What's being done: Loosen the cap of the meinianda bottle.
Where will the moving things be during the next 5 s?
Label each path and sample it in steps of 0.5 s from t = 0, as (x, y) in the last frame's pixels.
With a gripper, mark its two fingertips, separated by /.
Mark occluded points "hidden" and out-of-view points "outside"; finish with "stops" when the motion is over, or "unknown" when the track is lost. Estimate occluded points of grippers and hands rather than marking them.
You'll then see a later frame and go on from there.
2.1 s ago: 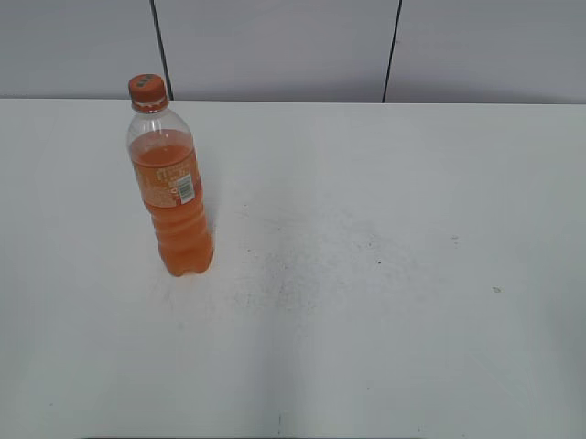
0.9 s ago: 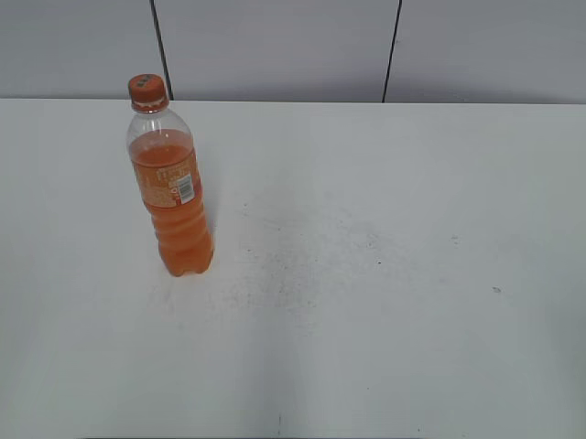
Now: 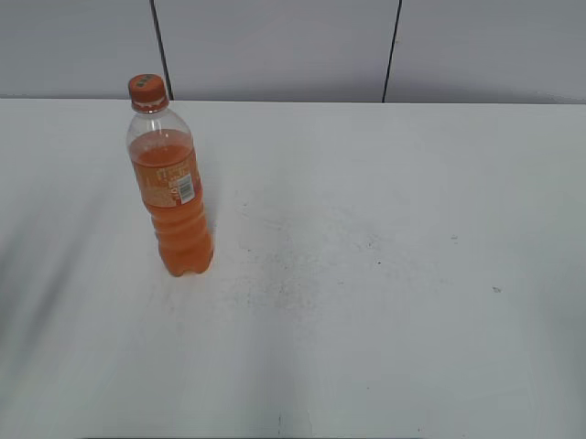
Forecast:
orange soda bottle: (170, 183) (170, 183) (170, 183) (170, 183) (170, 183) (170, 183) (170, 183) (203, 178) (277, 169) (306, 177) (310, 187)
orange bottle cap: (146, 89) (146, 89) (146, 89) (146, 89) (146, 89) (146, 89) (147, 88) (184, 82) (267, 72) (304, 85) (313, 100)
robot's left gripper: outside outside (10, 203)/(53, 225) (72, 206)/(102, 237) (130, 170)/(147, 212) (164, 185)/(169, 220) (207, 202)/(206, 234) (212, 207)/(212, 230) (312, 196)/(312, 224) (339, 209)/(341, 235) (339, 212)/(343, 238)

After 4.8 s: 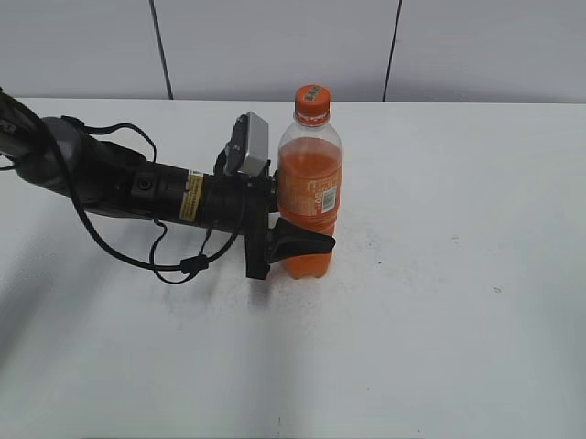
robot's right gripper: outside outside outside outside outside (558, 35)/outside (392, 25)/(442, 39) (318, 50)/(375, 61) (291, 84)/(348, 94) (281, 105)/(336, 113) (294, 107)/(324, 110)

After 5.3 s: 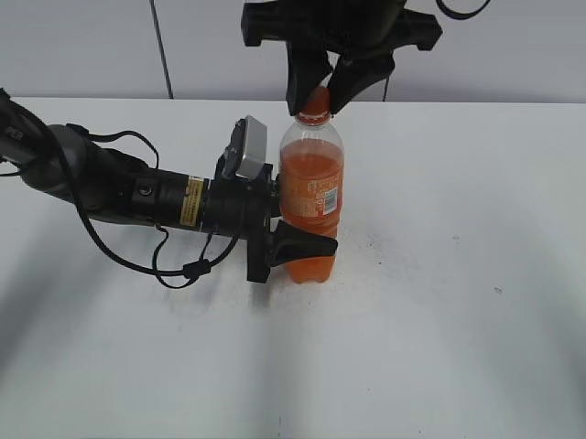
orange soda bottle: (311, 189) (310, 189) (310, 191) (309, 192) (310, 195) (311, 198) stops
orange bottle cap: (313, 100) (311, 101) (310, 102) (309, 103) hidden hidden (580, 146) (565, 240) (548, 280) (537, 288) (526, 292)
robot's left gripper: (341, 215)/(344, 241) (341, 217)/(343, 243) (341, 217)/(344, 243) (341, 220)/(343, 246) (342, 223)/(343, 250) stops
robot's right gripper: (294, 109)/(322, 108) (297, 115)/(316, 101) (305, 119)/(311, 98) (309, 121)/(306, 97) (314, 105)/(310, 80) (347, 49)/(357, 25) (522, 101)/(547, 94) (554, 274)/(579, 274) (527, 286)/(552, 288) (522, 299)/(546, 301) (509, 299)/(558, 305)

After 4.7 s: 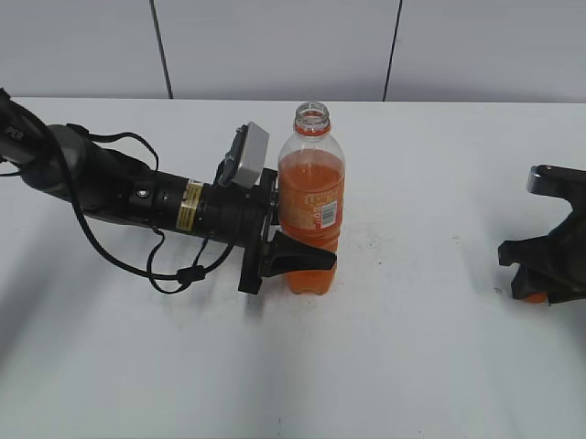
orange bottle cap: (534, 292) (522, 292) stops
robot's left gripper: (343, 227)/(343, 254) (343, 226)/(343, 253) (345, 207)/(347, 247) (350, 163)/(352, 206) (355, 35)/(358, 89) outside (39, 54)/(97, 68) (51, 141)/(106, 147) outside/(29, 203) outside outside
robot's right gripper: (519, 298)/(548, 301) (510, 281)/(557, 287) (519, 210)/(567, 217) (528, 178)/(577, 185) (548, 134)/outside (573, 127)/outside outside outside outside outside outside

